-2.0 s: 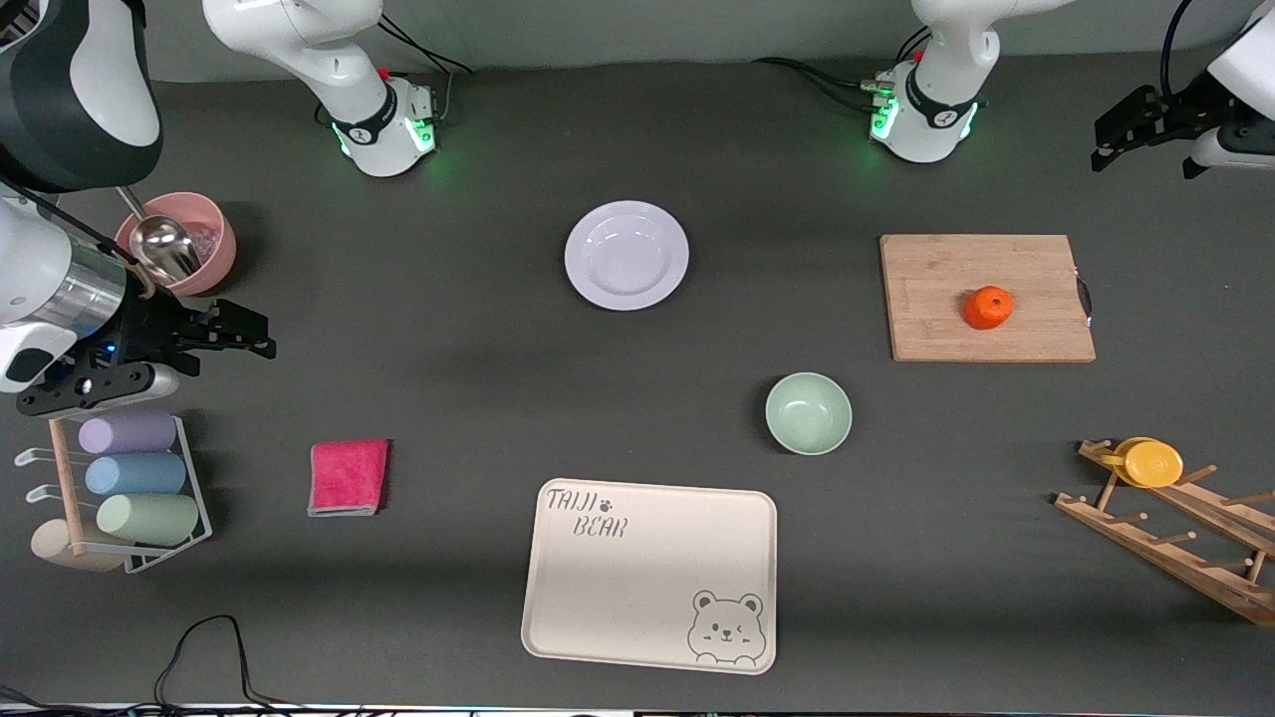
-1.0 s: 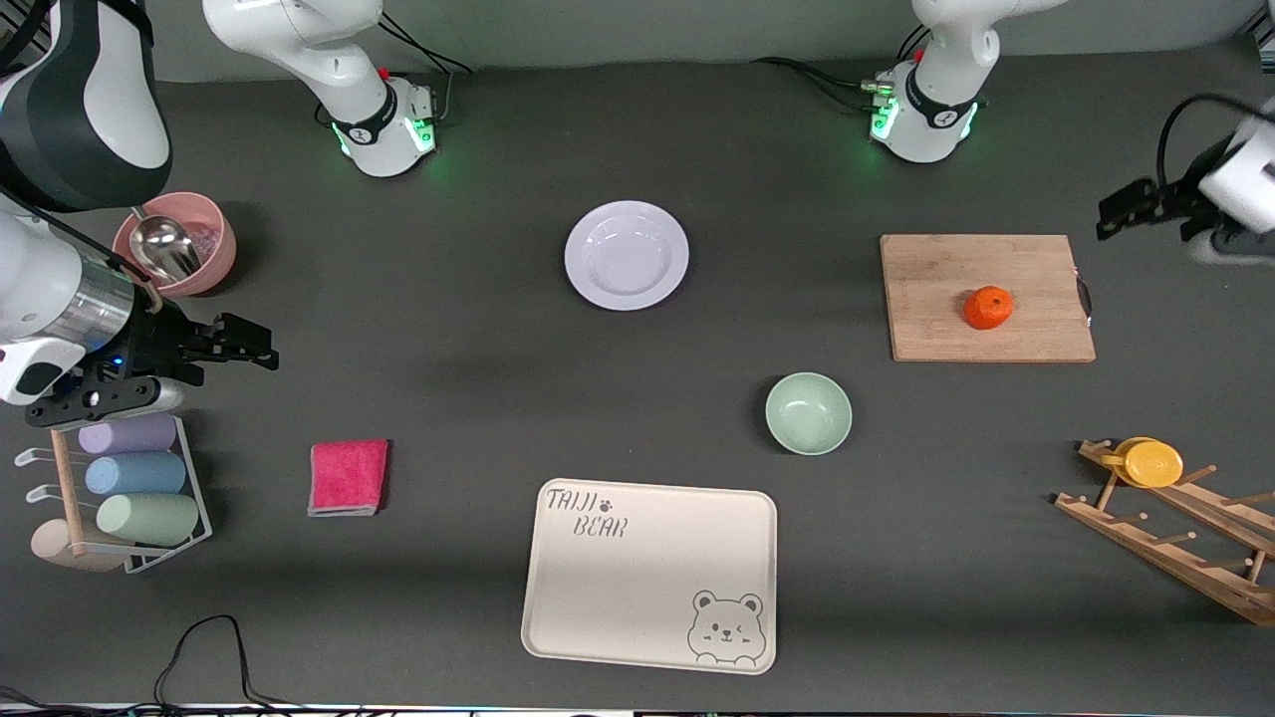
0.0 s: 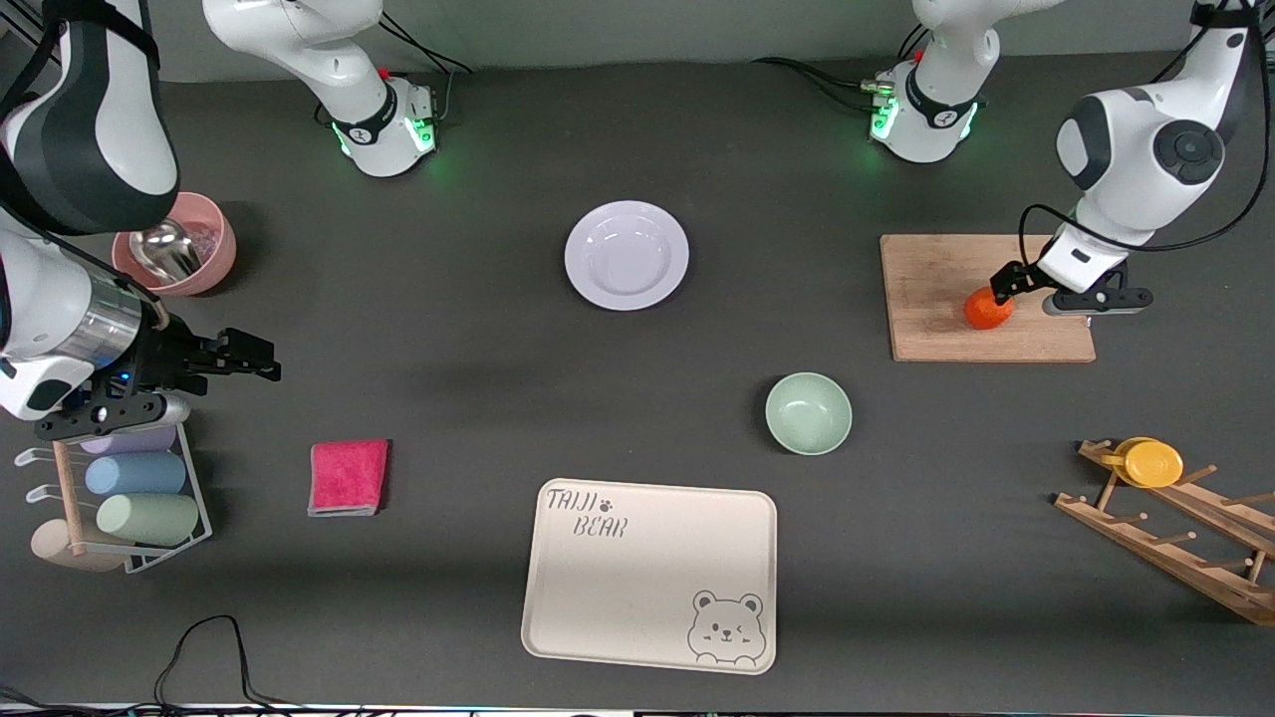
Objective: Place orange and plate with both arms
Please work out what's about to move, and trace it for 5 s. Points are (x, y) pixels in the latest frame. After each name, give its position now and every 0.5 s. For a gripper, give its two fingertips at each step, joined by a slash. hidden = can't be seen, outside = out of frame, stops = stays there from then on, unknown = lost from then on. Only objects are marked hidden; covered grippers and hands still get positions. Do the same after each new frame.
orange: (988, 307) (988, 307) (990, 308) (992, 308) (965, 287) (908, 262) (854, 251) (792, 239) (759, 241) (704, 217) (651, 234)
robot's left gripper: (1000, 301)/(1056, 298) (978, 316)/(1030, 312) (972, 317)/(1018, 314) (976, 318)/(1012, 315) (965, 299)/(1005, 296) (867, 266)/(909, 258) (834, 261)/(873, 248) (770, 248)/(808, 234) (740, 253)/(775, 237) (683, 221)/(717, 205) (639, 246)/(668, 226)
robot's right gripper: (209, 387)/(277, 375) (218, 405)/(283, 395) (239, 410)/(301, 402) (312, 401)/(359, 397) (387, 406)/(416, 413) (435, 432)/(445, 450) (454, 421)/(438, 439) (467, 382)/(449, 382) (470, 330)/(453, 317) (474, 299)/(456, 287) (472, 302)/(457, 291)

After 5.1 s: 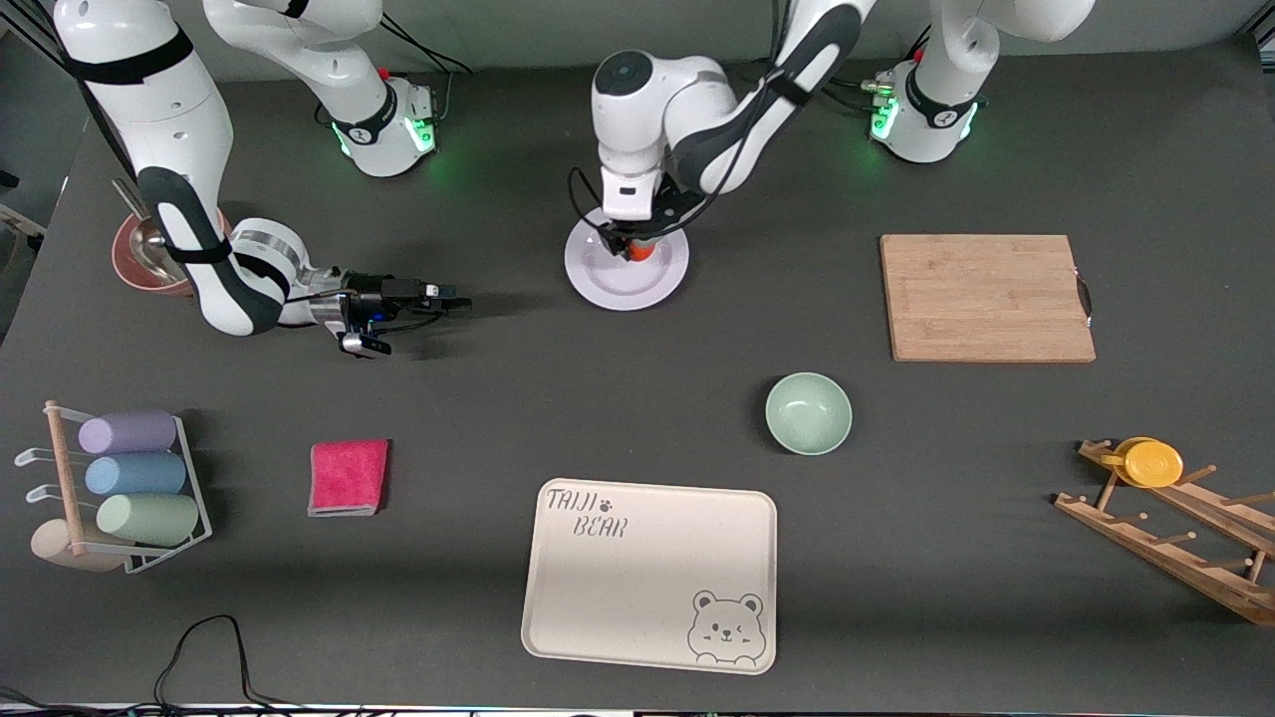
orange: (637, 243) (636, 258) (632, 265) (630, 269) (630, 269) (630, 269) (631, 268) (633, 267) (635, 270) (637, 316) (630, 377)
pale lavender plate: (626, 255) (626, 255) (626, 255) (626, 255) (626, 255) (626, 255) (627, 254) (629, 253) (631, 256) (634, 301) (628, 359)
robot's left gripper: (626, 254)/(655, 234) (624, 270)/(651, 249) (621, 274)/(659, 245) (632, 285)/(671, 254) (712, 316)/(765, 288) (897, 314)/(965, 292) (987, 300)/(1058, 283) (995, 279)/(1073, 274) (1009, 282)/(1085, 276) (1072, 254)/(1153, 244) (1063, 247)/(1144, 243)
robot's right gripper: (472, 304)/(457, 293) (478, 307)/(470, 295) (505, 294)/(503, 284) (534, 291)/(535, 280) (564, 283)/(567, 271) (569, 283)/(573, 266) (580, 282)/(584, 266) (587, 278)/(588, 275) (588, 277)/(588, 276) (592, 321)/(592, 320) (574, 388)/(574, 387)

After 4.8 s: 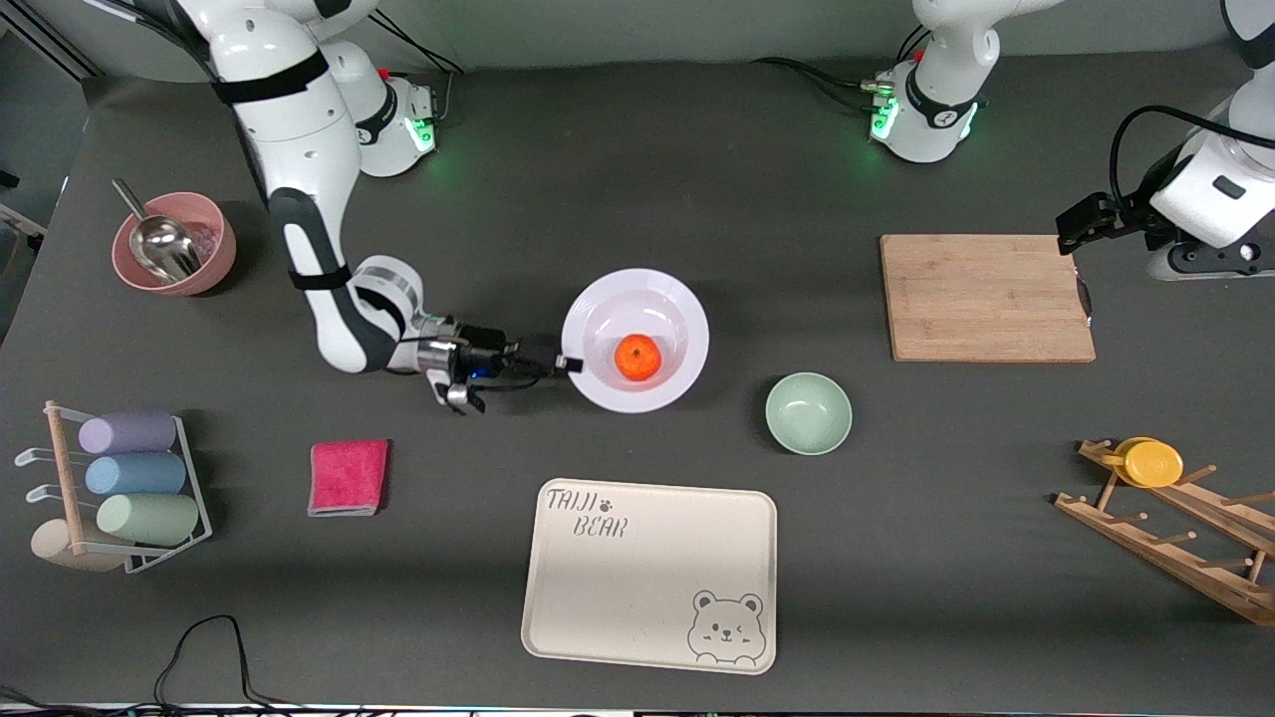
orange: (637, 356) (612, 422) (612, 511) (615, 565) (636, 563) (639, 564) (633, 571) stops
pale lavender plate: (635, 341) (610, 401) (612, 487) (615, 543) (636, 541) (640, 542) (635, 551) stops
robot's right gripper: (585, 365)/(585, 364) (551, 432)/(551, 432) (546, 513)/(546, 513) (553, 568)/(553, 569) (590, 556)/(591, 556) (582, 564)/(582, 564) (579, 568)/(580, 568) (571, 577)/(573, 576) (559, 577)/(566, 574) (539, 585)/(551, 578) (460, 570)/(487, 560)

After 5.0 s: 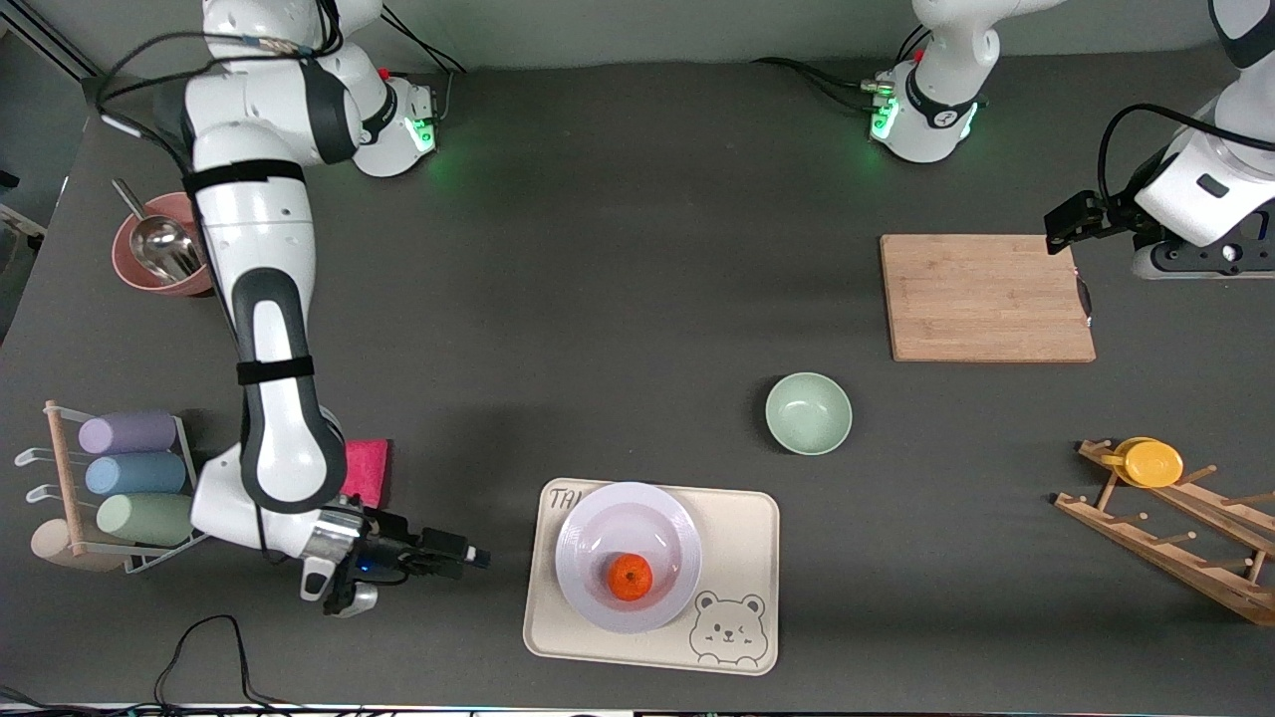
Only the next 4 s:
robot's right gripper: (461, 571)/(488, 561) (371, 499)/(414, 480) (274, 404)/(335, 383) (187, 326)/(256, 300) (188, 322)/(257, 307) (197, 307)/(266, 294) (175, 291)/(243, 279) (190, 266)/(261, 251) (177, 272)/(248, 260)

